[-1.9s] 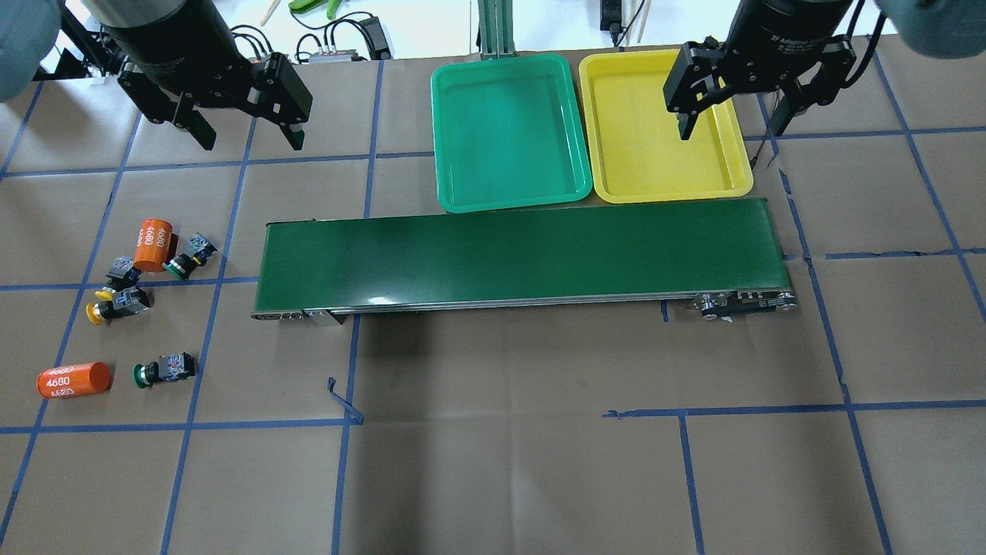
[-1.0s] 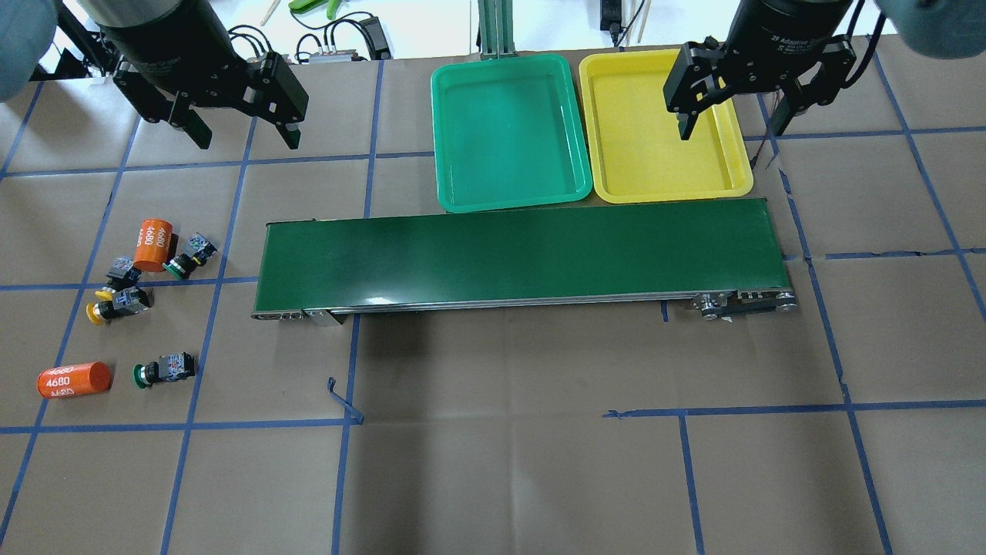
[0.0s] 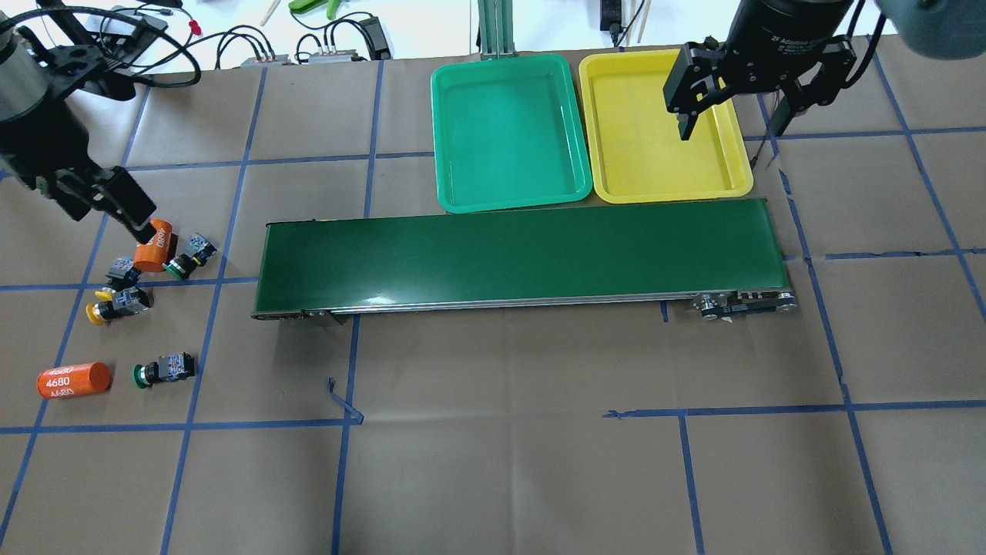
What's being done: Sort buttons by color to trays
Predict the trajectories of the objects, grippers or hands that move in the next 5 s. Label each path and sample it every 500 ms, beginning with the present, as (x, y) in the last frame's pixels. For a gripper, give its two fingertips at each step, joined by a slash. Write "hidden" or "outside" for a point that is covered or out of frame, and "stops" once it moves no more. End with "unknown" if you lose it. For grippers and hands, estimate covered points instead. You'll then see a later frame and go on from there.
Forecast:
green push button: (163, 370) (163, 370) (163, 370) (163, 370) (163, 370) (161, 361) (159, 336) (189, 309) (242, 283) (294, 257) (318, 254)
robot's left gripper: (89, 218)/(150, 238) (80, 261)/(113, 295) (138, 282)/(152, 327) (160, 315)/(165, 360) (171, 337)/(176, 381) (170, 339)/(175, 375) (163, 328)/(167, 348) (187, 268)/(187, 289) (262, 233)/(259, 253) (309, 240)/(305, 260) (304, 224)/(298, 262)
robot's right gripper: (686, 134)/(770, 131) (686, 134)/(770, 131) (686, 134)/(770, 131) (686, 134)/(770, 131) (686, 134)/(770, 131) (686, 134)/(770, 131) (686, 134)/(769, 131) (686, 134)/(770, 131) (685, 134)/(769, 131) (688, 152)/(761, 128) (703, 195)/(749, 147)

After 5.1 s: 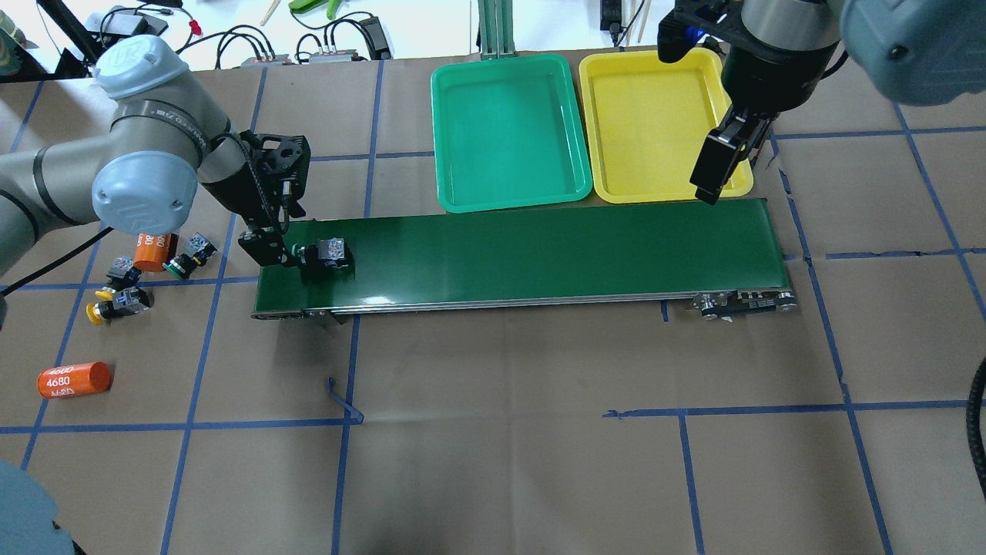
green push button: (320, 254) (354, 253) (387, 252) (419, 250) (451, 248) (485, 247) (517, 246) (550, 245) (583, 237) (617, 223) (646, 200)
green push button: (190, 257) (190, 257) (190, 257) (190, 257) (190, 257) (185, 253) (194, 233) (242, 224) (290, 233) (317, 249) (346, 262)
robot's left gripper: (297, 219)/(293, 260) (216, 196)/(230, 238) (167, 196)/(199, 226) (169, 228)/(201, 253) (177, 241)/(205, 262) (185, 247)/(200, 258) (187, 228)/(200, 241) (249, 212)/(251, 232) (313, 233)/(310, 254) (321, 248)/(318, 271) (304, 230)/(309, 274)
robot's right gripper: (705, 198)/(745, 147) (717, 218)/(719, 157) (710, 219)/(701, 157) (688, 239)/(679, 179) (672, 244)/(663, 185) (623, 245)/(614, 188) (556, 250)/(554, 196) (549, 258)/(546, 207) (577, 260)/(572, 215) (614, 242)/(612, 220) (647, 210)/(644, 187)

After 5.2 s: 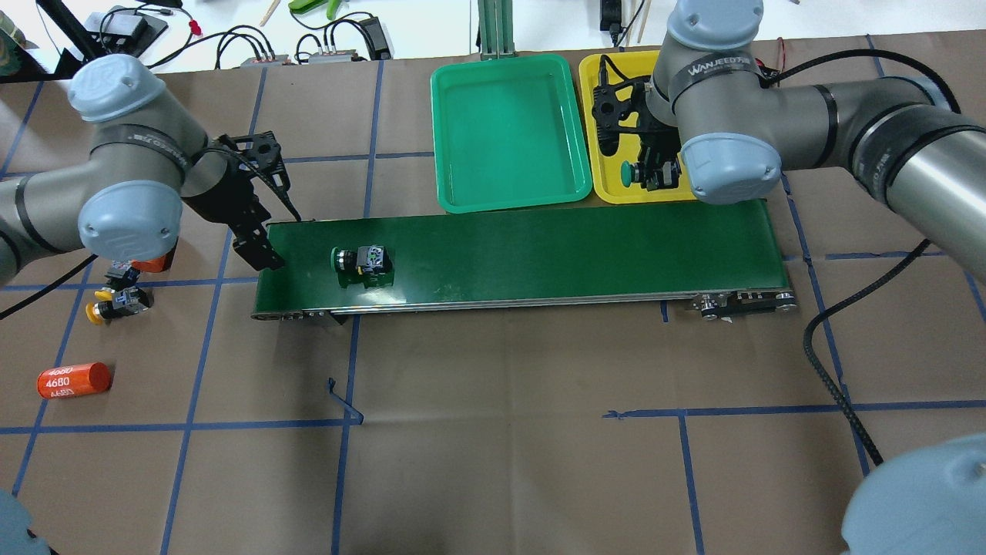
green push button: (650, 174) (583, 148) (536, 163) (516, 182) stops
green push button: (360, 262) (391, 260) (422, 258) (454, 255) (486, 254) (518, 252) (551, 251) (583, 249) (615, 248) (643, 237) (661, 198)
orange cylinder marked 4680: (153, 245) (153, 245) (153, 245) (153, 245) (152, 241) (165, 227) (229, 214) (294, 221) (317, 247) (346, 258) (378, 261)
robot's left gripper: (265, 219)/(279, 261) (169, 210)/(196, 241) (122, 221)/(161, 238) (129, 235)/(168, 246) (143, 242)/(168, 249) (154, 222)/(176, 230) (231, 201)/(245, 221) (303, 210)/(304, 235) (322, 237)/(321, 262) (310, 219)/(309, 266) (213, 211)/(224, 253)
robot's right gripper: (646, 182)/(643, 159) (578, 149)/(575, 127) (518, 169)/(516, 145) (544, 165)/(540, 115) (606, 173)/(601, 120) (626, 226)/(618, 172) (596, 254)/(594, 202) (592, 272)/(589, 219) (611, 275)/(606, 226) (643, 260)/(639, 231) (665, 229)/(662, 206)

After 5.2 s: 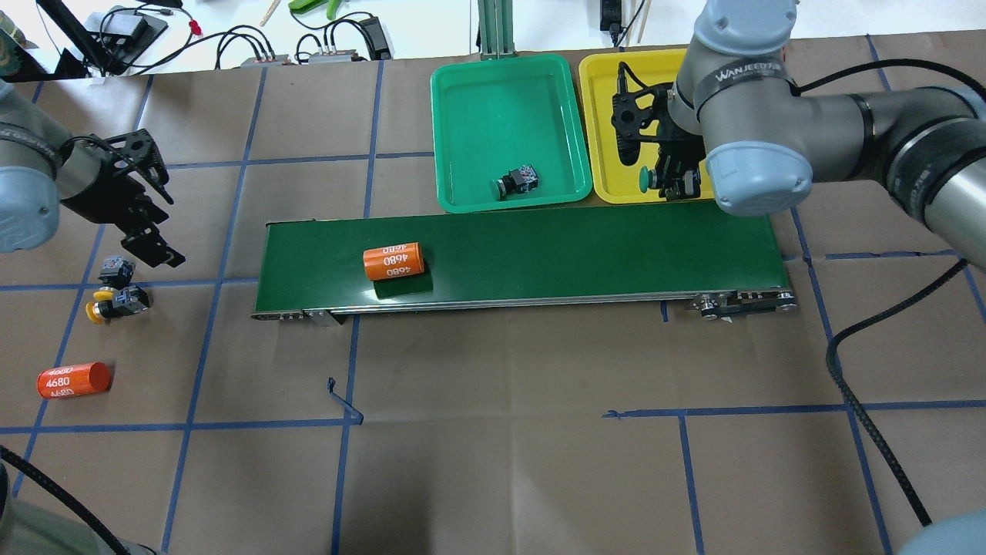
green push button: (669, 180) (609, 171) (549, 162) (507, 156) stops
orange cylinder marked 4680: (393, 262) (426, 260) (459, 258) (492, 255) (524, 252) (556, 251) (588, 250) (619, 248) (651, 247) (683, 246) (716, 245)
yellow push button: (114, 277) (114, 277) (114, 277) (114, 277) (115, 270) (144, 249) (232, 248) (320, 247) (345, 254) (371, 257) (403, 256)
robot's left gripper: (165, 220)/(182, 259) (99, 234)/(131, 262) (95, 252)/(134, 270) (107, 264)/(138, 277) (114, 262)/(132, 270) (143, 222)/(159, 235) (261, 206)/(267, 226) (340, 231)/(338, 254) (345, 239)/(341, 269) (270, 220)/(274, 268) (151, 250)/(166, 290)
robot's right gripper: (662, 193)/(659, 169) (593, 133)/(589, 111) (520, 130)/(517, 110) (517, 135)/(510, 94) (581, 142)/(573, 92) (631, 196)/(621, 143) (650, 213)/(640, 155) stops

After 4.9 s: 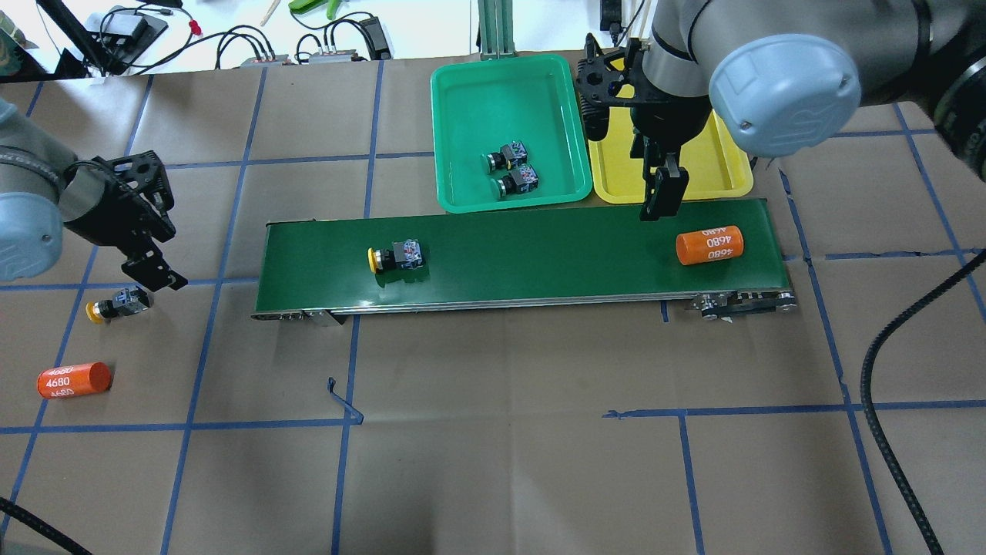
orange cylinder marked 4680: (709, 245) (744, 243) (780, 241) (842, 248) hidden hidden (841, 250) stops
yellow push button: (396, 256) (429, 254) (463, 253) (495, 251) (527, 251) (559, 249) (591, 247) (626, 240) (662, 218) (671, 174) (661, 152)
yellow push button: (119, 305) (119, 305) (119, 305) (119, 304) (129, 286) (210, 274) (295, 263) (323, 265) (357, 264) (389, 263) (422, 261)
robot's left gripper: (170, 241)/(183, 283) (125, 265)/(135, 307) (132, 273)/(138, 314) (138, 287)/(141, 305) (154, 272)/(156, 287) (249, 246)/(249, 263) (322, 252)/(321, 269) (317, 228)/(313, 269) (201, 235)/(205, 282) (94, 311)/(91, 358) (73, 326)/(63, 377)
robot's right gripper: (647, 217)/(638, 159) (643, 221)/(636, 164) (621, 225)/(616, 168) (562, 231)/(562, 176) (529, 249)/(528, 197) (543, 258)/(542, 207) (592, 262)/(591, 217) (624, 254)/(621, 225) (667, 234)/(663, 212) (669, 174)/(664, 153) (657, 156)/(652, 136)

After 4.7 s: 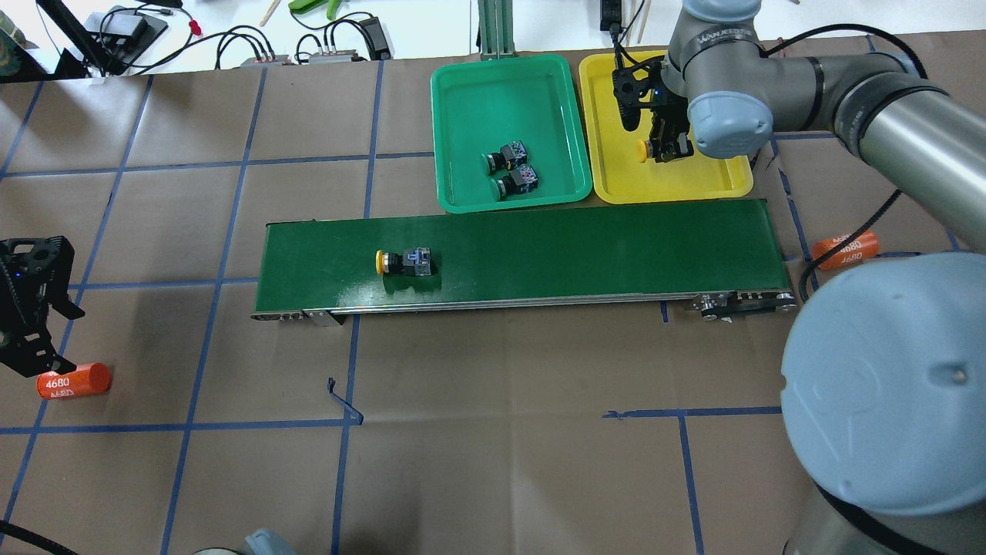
yellow push button: (404, 262) (436, 260) (469, 259) (502, 258) (534, 256) (566, 255) (598, 253) (632, 251) (668, 244) (707, 218) (735, 165)
orange cylinder marked 4680: (74, 379) (74, 379) (76, 373) (82, 352) (88, 332) (140, 269) (250, 245) (308, 248) (317, 253) (338, 256) (362, 256)
robot's left gripper: (81, 320)/(75, 369) (65, 343)/(53, 394) (69, 367)/(56, 419) (87, 367)/(78, 409) (88, 343)/(81, 372) (146, 260)/(140, 289) (253, 234)/(249, 261) (314, 234)/(310, 261) (321, 239)/(317, 265) (317, 224)/(311, 270) (285, 204)/(293, 255)
robot's right gripper: (662, 157)/(657, 137) (659, 157)/(651, 128) (670, 144)/(662, 94) (645, 174)/(643, 121) (590, 235)/(586, 181) (579, 265)/(573, 213) (627, 271)/(620, 221) (637, 270)/(630, 222) (659, 254)/(657, 236) (702, 237)/(700, 218) (726, 162)/(723, 142)

